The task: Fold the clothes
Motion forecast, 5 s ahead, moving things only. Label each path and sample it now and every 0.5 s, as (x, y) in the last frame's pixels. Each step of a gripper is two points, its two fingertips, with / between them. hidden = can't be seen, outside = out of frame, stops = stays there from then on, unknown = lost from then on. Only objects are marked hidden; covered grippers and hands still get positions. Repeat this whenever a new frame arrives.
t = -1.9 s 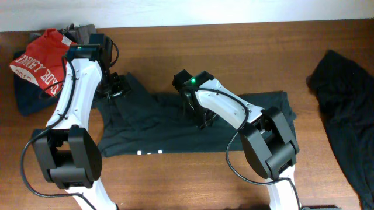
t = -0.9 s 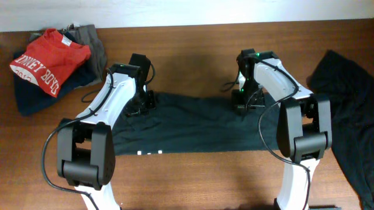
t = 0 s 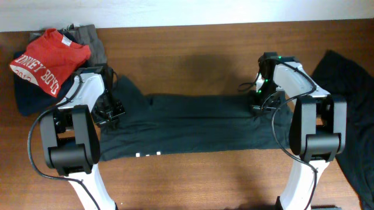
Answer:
dark green T-shirt: (189, 122) (189, 122) (189, 122) (188, 123) (181, 124) stops
robot's left gripper: (115, 126)/(115, 126) (110, 115)/(110, 115) (129, 116)/(129, 116) (125, 121)/(126, 121) (115, 125)/(115, 124) (100, 121)/(109, 117) (89, 119)/(115, 106) (91, 118)/(118, 104) stops
robot's right gripper: (256, 115)/(256, 115) (260, 102)/(263, 102) (268, 112)/(270, 112) (273, 112)/(277, 112) (274, 109)/(276, 110) (278, 88)/(293, 92) (285, 90)/(314, 97) (286, 101)/(302, 113) (276, 104)/(291, 113) (260, 107)/(272, 114) (260, 117)/(264, 120)

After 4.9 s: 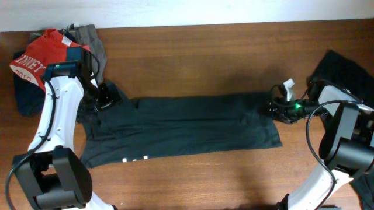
dark green T-shirt: (176, 125) (190, 124) (200, 124) (194, 124) (191, 124) stops
robot's right gripper: (258, 112)/(267, 117) (265, 120)/(266, 120) (294, 111)/(294, 111) (267, 113)/(268, 113) (248, 117)/(255, 117) (253, 93)/(271, 95) (248, 112)/(264, 112) (245, 117)/(245, 117) (245, 99)/(246, 99) (255, 98)/(257, 99) (242, 108)/(243, 109)

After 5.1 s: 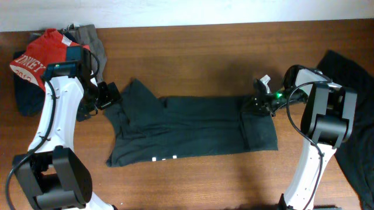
dark green T-shirt: (188, 125) (188, 125) (188, 125) (190, 124) (190, 124) (190, 124) (190, 124) (187, 125) (199, 124) (204, 124) (193, 126)
robot's right gripper: (242, 109)/(243, 111) (255, 106)/(256, 107) (244, 139)/(245, 140) (255, 119)/(257, 122) (272, 106)/(295, 110) (269, 114)/(287, 117) (271, 112)/(283, 117) (263, 117)/(266, 119) (270, 118)/(271, 118) (282, 110)/(282, 110) (265, 113)/(265, 113)

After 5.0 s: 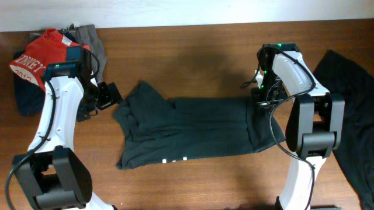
dark green T-shirt: (193, 126) (190, 126) (188, 127) (188, 127) (185, 127) (183, 127) (183, 127) (182, 128) stops
robot's right gripper: (265, 113)/(265, 113) (254, 103)/(254, 103) (256, 104)/(256, 104) (254, 110)/(255, 110) (235, 114)/(239, 113) (213, 108)/(226, 106) (224, 100)/(224, 100) (216, 117)/(216, 117) (219, 107)/(219, 107) (219, 137)/(219, 137) (217, 146)/(217, 146)

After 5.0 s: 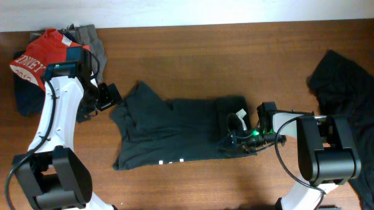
dark green T-shirt: (181, 128) (181, 128) (181, 128) (181, 128) (181, 128) (181, 128) (181, 128) (182, 128) (184, 128) (178, 129) (169, 130)
robot's left gripper: (91, 117)/(118, 103) (91, 117)/(118, 103) (92, 117)/(119, 103) (93, 114)/(119, 100) (100, 117)/(127, 105) (100, 111)/(126, 100) (113, 132)/(133, 120) (120, 130)/(138, 119) (132, 128)/(149, 118) (145, 127)/(145, 126) (116, 126)/(117, 126)
robot's right gripper: (217, 146)/(217, 146) (221, 124)/(222, 124) (216, 139)/(216, 139) (215, 100)/(225, 99) (210, 118)/(210, 118) (224, 95)/(246, 95) (230, 99)/(254, 100) (231, 101)/(255, 101) stops

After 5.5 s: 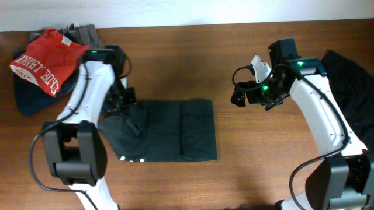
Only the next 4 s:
dark green T-shirt: (160, 131) (174, 131) (179, 131) (184, 132) stops
robot's left gripper: (127, 116)/(128, 116) (158, 121)/(159, 121) (166, 120)/(167, 120) (179, 122)/(180, 122) (179, 122)/(198, 123) (137, 87)/(162, 82) (78, 106)/(103, 89) (89, 120)/(113, 104) (89, 120)/(113, 104)
robot's right gripper: (232, 101)/(256, 101) (229, 109)/(252, 111) (228, 105)/(252, 108) (227, 112)/(251, 115) (227, 112)/(250, 115) (225, 103)/(248, 107) (178, 110)/(203, 99) (173, 114)/(193, 104) (188, 108)/(188, 108)

